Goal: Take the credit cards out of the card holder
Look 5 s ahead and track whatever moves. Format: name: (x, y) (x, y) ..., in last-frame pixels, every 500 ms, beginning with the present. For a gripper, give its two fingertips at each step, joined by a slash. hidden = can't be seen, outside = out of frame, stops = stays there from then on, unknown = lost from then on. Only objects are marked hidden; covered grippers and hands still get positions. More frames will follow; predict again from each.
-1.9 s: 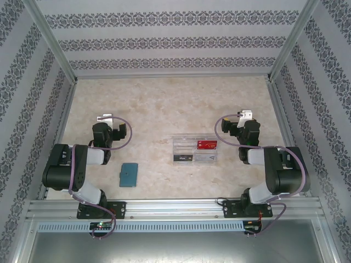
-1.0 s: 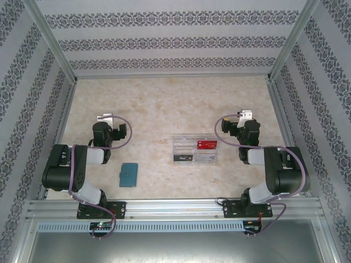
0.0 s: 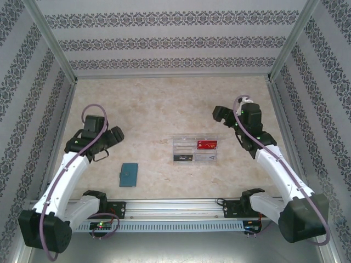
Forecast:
teal card holder: (129, 175) (129, 175) (129, 175) (130, 174) (138, 162) (145, 150) (148, 147) (145, 144) (143, 142) (143, 149) (140, 152)
robot's left gripper: (104, 142)/(119, 134) (117, 170)/(127, 167) (119, 177)/(129, 176) (125, 176)/(129, 175) (136, 166)/(136, 166) (144, 150)/(144, 150) (145, 149)/(145, 149) (138, 147)/(139, 147) (136, 145)/(136, 145) (136, 149)/(136, 149) (128, 150)/(128, 150)
robot's right gripper: (217, 109)/(235, 114) (190, 127)/(208, 126) (184, 133)/(203, 130) (182, 135)/(201, 131) (172, 132)/(191, 128) (155, 138)/(165, 137) (147, 141)/(153, 141) (150, 138)/(151, 137) (145, 136)/(148, 137) (138, 140)/(146, 140) (140, 143)/(149, 143)

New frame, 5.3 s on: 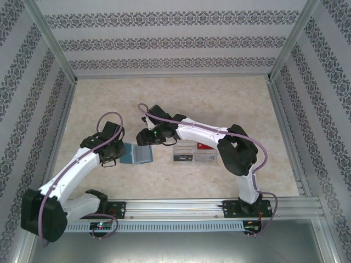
robot's left gripper: (118, 152)/(118, 152) (116, 160)/(116, 160) (115, 160)/(116, 160) (116, 160)/(116, 160) (118, 160)/(118, 160) (121, 160)/(121, 160) (120, 160)/(120, 160) (120, 160)/(120, 160) (114, 156)/(124, 153) (125, 157)/(131, 154) (126, 160)/(131, 157)
robot's right gripper: (140, 143)/(148, 142) (145, 146)/(151, 146) (149, 150)/(154, 149) (150, 150)/(150, 150) (147, 145)/(147, 145) (136, 145)/(136, 145) (145, 147)/(150, 146) (147, 143)/(153, 142) (150, 145)/(150, 144) stops

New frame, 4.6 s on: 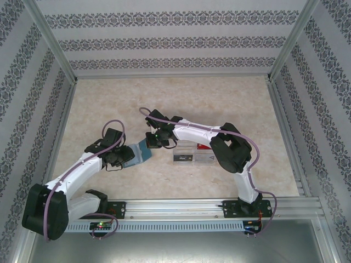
robot's left gripper: (126, 159)/(132, 156) (126, 160)/(131, 157) (132, 157)/(137, 154) (140, 149)/(145, 146) (129, 147)/(132, 145) (123, 156)/(124, 156) stops
robot's right gripper: (149, 146)/(150, 146) (149, 147)/(150, 147) (149, 147)/(149, 147) (148, 148)/(149, 148) (148, 147)/(151, 147) (142, 143)/(146, 143) (137, 151)/(140, 151) (136, 154)/(139, 154) (135, 154)/(138, 154) (138, 154)/(138, 154) (140, 153)/(141, 153)

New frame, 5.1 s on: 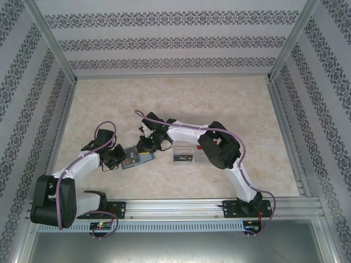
black credit card: (132, 156) (132, 156) (132, 156) (131, 156) (137, 153) (143, 151) (149, 145) (163, 140) (184, 158) (186, 161) (186, 162)
robot's left gripper: (124, 159)/(124, 158) (124, 158)/(125, 158) (124, 158)/(125, 158) (124, 158)/(124, 158) (124, 158)/(124, 158) (124, 158)/(124, 158) (124, 158)/(124, 158) (115, 150)/(130, 139) (114, 143)/(129, 132) stops
robot's right gripper: (139, 153)/(142, 153) (137, 153)/(140, 153) (136, 154)/(139, 154) (137, 154)/(138, 154) (142, 151)/(143, 151) (148, 150)/(149, 150) (151, 145)/(152, 145) (164, 134)/(164, 134) (182, 154)/(182, 153) (185, 156)/(185, 155) (185, 156)/(185, 156)

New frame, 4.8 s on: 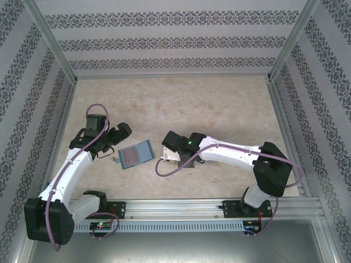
black credit card: (186, 162) (186, 161) (185, 160) (184, 158) stops
robot's left gripper: (113, 141)/(128, 131) (113, 141)/(128, 131) (113, 141)/(128, 131) (113, 142)/(128, 131) (114, 143)/(129, 133) (119, 156)/(127, 149) (124, 159)/(128, 156) (124, 161)/(128, 157) (123, 161)/(128, 158) (128, 157)/(133, 152) (132, 152)/(137, 147)
robot's right gripper: (185, 157)/(185, 156) (186, 156)/(186, 155) (188, 156)/(188, 156) (187, 151)/(188, 144) (178, 139)/(178, 139) (157, 140)/(157, 140) (153, 147)/(154, 147) (153, 151)/(153, 151) stops

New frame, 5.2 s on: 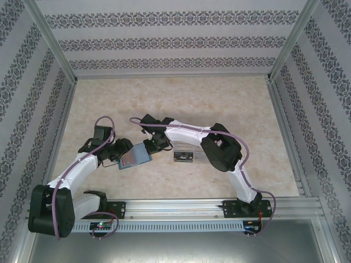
robot's left gripper: (126, 152)/(132, 147) (121, 160)/(127, 155) (127, 156)/(133, 151) (130, 152)/(138, 145) (136, 149)/(142, 143) (123, 151)/(123, 151) (120, 159)/(120, 159) stops
robot's right gripper: (152, 152)/(152, 151) (151, 151)/(152, 151) (152, 152)/(152, 152) (151, 151)/(152, 151) (150, 141)/(150, 141) (141, 142)/(143, 142) (133, 150)/(135, 149) (132, 154)/(135, 154) stops

